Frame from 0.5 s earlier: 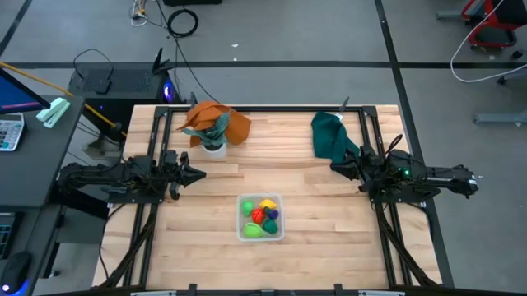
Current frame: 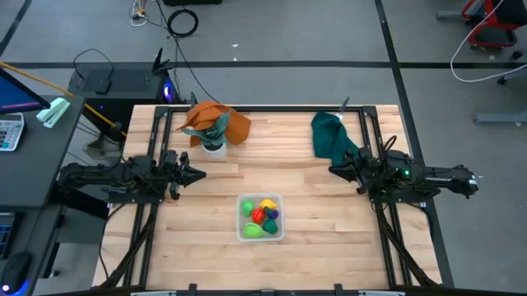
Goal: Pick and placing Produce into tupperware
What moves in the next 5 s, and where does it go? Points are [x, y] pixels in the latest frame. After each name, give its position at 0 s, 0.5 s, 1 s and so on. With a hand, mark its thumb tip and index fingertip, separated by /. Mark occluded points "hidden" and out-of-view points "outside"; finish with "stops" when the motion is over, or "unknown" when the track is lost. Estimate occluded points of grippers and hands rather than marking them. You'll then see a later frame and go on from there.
human hand: outside outside outside outside outside outside outside outside outside [16, 251]/[42, 245] [6, 268]/[27, 258]

